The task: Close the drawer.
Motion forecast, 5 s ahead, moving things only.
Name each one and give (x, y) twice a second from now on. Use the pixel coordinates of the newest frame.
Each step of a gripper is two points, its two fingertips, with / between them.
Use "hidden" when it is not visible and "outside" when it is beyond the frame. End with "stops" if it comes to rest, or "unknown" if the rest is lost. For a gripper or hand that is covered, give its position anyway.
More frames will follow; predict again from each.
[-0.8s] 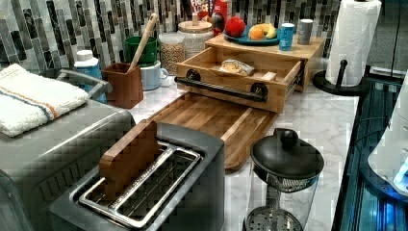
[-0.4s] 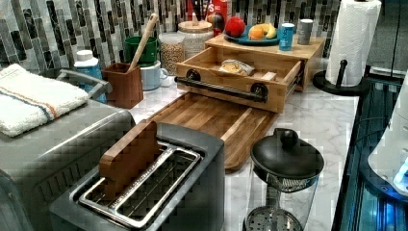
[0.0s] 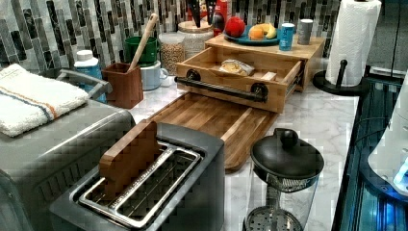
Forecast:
wooden drawer with black handle: (238, 78) (238, 78) (238, 78) (238, 78) (238, 78) (238, 78) (240, 77) (243, 74) (249, 70) (255, 65) (259, 62)
black robot gripper: (198, 27)/(210, 24) (187, 35)/(211, 30) (189, 58)/(204, 54) (191, 81)/(197, 79) (207, 97)/(210, 95) (216, 100)/(218, 98) (218, 98)/(221, 97) (222, 95)/(224, 94) (229, 87)/(232, 86) (235, 78)/(237, 77) (238, 72)/(240, 71)

